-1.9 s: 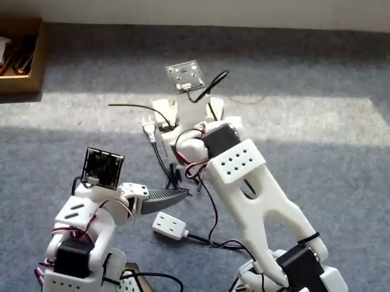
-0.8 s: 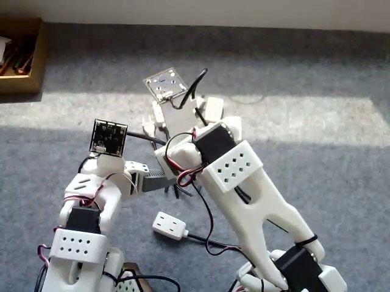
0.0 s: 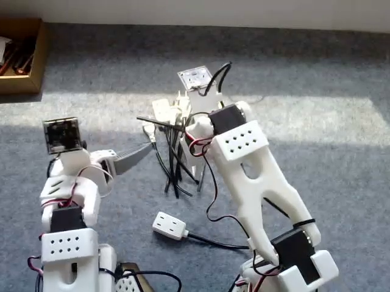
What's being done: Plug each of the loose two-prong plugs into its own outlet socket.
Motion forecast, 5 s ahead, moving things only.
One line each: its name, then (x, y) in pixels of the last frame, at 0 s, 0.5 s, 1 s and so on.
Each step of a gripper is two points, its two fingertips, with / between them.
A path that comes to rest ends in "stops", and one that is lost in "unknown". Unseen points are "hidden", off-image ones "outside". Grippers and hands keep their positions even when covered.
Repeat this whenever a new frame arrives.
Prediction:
white outlet socket with black cord: (171, 226) (171, 226) (171, 226) (171, 226) (171, 226) (171, 226) (178, 216) (182, 206) (182, 201) (182, 197) (182, 193)
white two-prong plug with black cord: (194, 166) (193, 190) (197, 195) (210, 196) (226, 190) (227, 192) (229, 191) (230, 189) (228, 190) (226, 192) (224, 193)
left gripper: (153, 145)/(151, 143) (133, 141)/(131, 138) (146, 188)/(145, 184) (133, 238)/(139, 233) (134, 260)/(141, 260) (153, 252)/(160, 252) (160, 233)/(167, 233) (163, 220)/(171, 220) (156, 205)/(162, 203) (146, 188)/(151, 184) (135, 171)/(140, 165)
right gripper: (191, 166)/(199, 164) (190, 188)/(199, 186) (196, 196)/(204, 192) (208, 196)/(216, 193) (224, 190)/(232, 188) (225, 190)/(233, 189) (227, 190)/(235, 188) (228, 188)/(236, 187) (226, 189)/(234, 187) (224, 191)/(232, 188) (221, 192)/(229, 190)

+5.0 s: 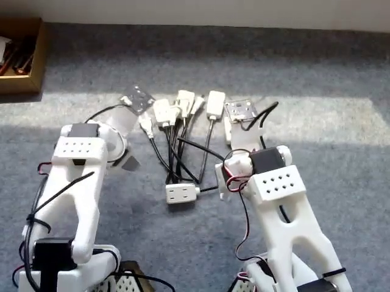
white two-prong plug with black cord: (224, 193) (199, 196) (188, 198) (187, 191) (184, 171) (182, 151) (180, 160) (179, 168) (178, 174) (177, 175) (178, 178)
left gripper: (135, 171)/(140, 165) (104, 179)/(106, 173) (100, 193)/(101, 187) (103, 193)/(104, 186) (112, 191)/(113, 184) (120, 189)/(122, 181) (142, 186)/(142, 181) (164, 183)/(161, 180) (178, 183)/(174, 181) (181, 185)/(177, 183) (177, 185)/(173, 183)
right gripper: (221, 192)/(229, 190) (197, 196)/(205, 192) (187, 200)/(195, 195) (187, 194)/(195, 189) (188, 176)/(194, 170) (189, 158)/(193, 150) (188, 166)/(191, 158) (187, 174)/(190, 167) (186, 179)/(189, 172) (185, 179)/(189, 172) (189, 183)/(193, 176)

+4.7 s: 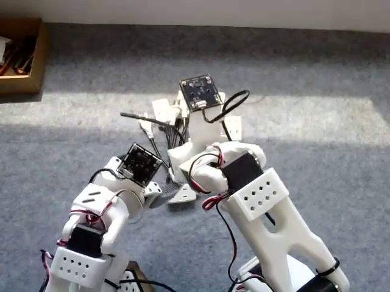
white two-prong plug with black cord: (177, 175) (178, 180) (187, 199) (200, 224) (199, 228) (199, 228) (200, 229) (197, 231) (178, 211) (163, 203) (172, 187)
left gripper: (182, 186)/(179, 184) (173, 185)/(170, 183) (159, 187)/(157, 184) (136, 178)/(135, 176) (135, 185)/(134, 183) (135, 182)/(133, 181) (135, 182)/(133, 180) (135, 182)/(133, 180) (130, 173)/(128, 170) (127, 158)/(126, 156) (160, 176)/(158, 173)
right gripper: (185, 179)/(189, 172) (192, 186)/(195, 179) (204, 205)/(208, 196) (216, 229)/(217, 214) (205, 243)/(204, 219) (199, 239)/(200, 220) (200, 235)/(202, 225) (197, 237)/(199, 227) (179, 216)/(183, 207) (164, 206)/(169, 198) (172, 192)/(178, 185)

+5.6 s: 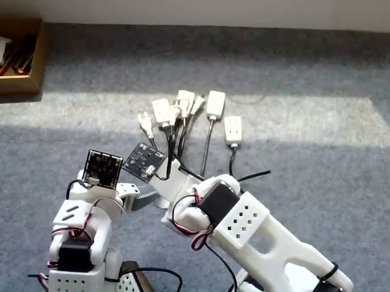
white two-prong plug with black cord: (162, 203) (165, 197) (169, 189) (174, 187) (181, 192) (188, 186) (190, 192) (171, 181) (162, 197) (164, 195) (166, 192)
left gripper: (172, 188)/(170, 185) (169, 185)/(167, 183) (156, 177)/(154, 175) (136, 173)/(134, 171) (140, 177)/(139, 173) (147, 180)/(147, 177) (150, 183)/(149, 180) (155, 178)/(154, 175) (159, 177)/(157, 175) (164, 184)/(162, 182) (169, 192)/(166, 189)
right gripper: (166, 207)/(171, 200) (168, 202)/(172, 194) (169, 193)/(175, 185) (174, 189)/(177, 181) (184, 193)/(184, 185) (190, 187)/(191, 179) (193, 193)/(193, 185) (172, 184)/(174, 176) (165, 201)/(169, 193) (166, 199)/(171, 191) (168, 197)/(173, 189)

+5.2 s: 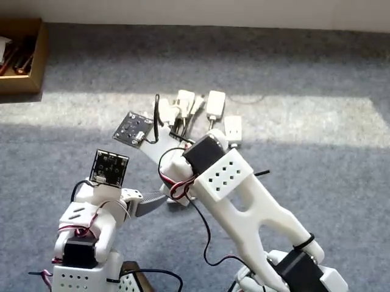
white two-prong plug with black cord: (166, 191) (172, 191) (181, 197) (184, 197) (186, 188) (190, 186) (191, 188) (195, 182) (199, 183) (199, 187) (198, 189)
left gripper: (171, 195)/(168, 192) (152, 179)/(150, 176) (140, 170)/(138, 167) (142, 171)/(140, 168) (154, 179)/(152, 176) (164, 192)/(163, 189) (167, 203)/(166, 200) (168, 198)/(169, 193) (170, 192)/(173, 186) stops
right gripper: (169, 196)/(174, 188) (174, 195)/(178, 187) (183, 199)/(185, 191) (187, 199)/(186, 191) (190, 191)/(188, 182) (193, 189)/(192, 180) (194, 190)/(194, 182) (198, 186)/(198, 177) (202, 188)/(203, 180) (202, 192)/(203, 184) (200, 193)/(201, 185)

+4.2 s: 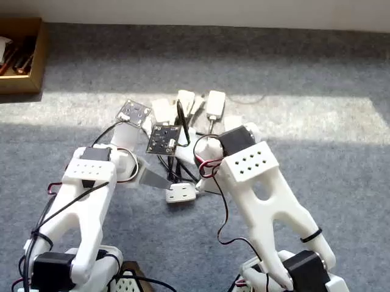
white two-prong plug with black cord: (200, 187) (199, 188) (197, 189) (186, 188) (175, 187) (177, 168) (179, 149) (173, 157) (167, 165) (161, 173) (160, 170)
left gripper: (170, 190)/(173, 184) (169, 191)/(172, 186) (168, 192)/(171, 187) (146, 183)/(149, 178) (124, 174)/(126, 169) (136, 156)/(137, 149) (147, 137)/(148, 130) (154, 145)/(155, 138) (161, 153)/(161, 146) (168, 161)/(168, 155) (171, 168)/(170, 161)
right gripper: (203, 192)/(204, 183) (201, 193)/(202, 184) (199, 193)/(200, 185) (189, 191)/(188, 182) (178, 188)/(175, 180) (179, 170)/(179, 162) (180, 151)/(183, 144) (175, 161)/(179, 153) (170, 170)/(174, 162) (165, 179)/(169, 172) (164, 176)/(169, 169)

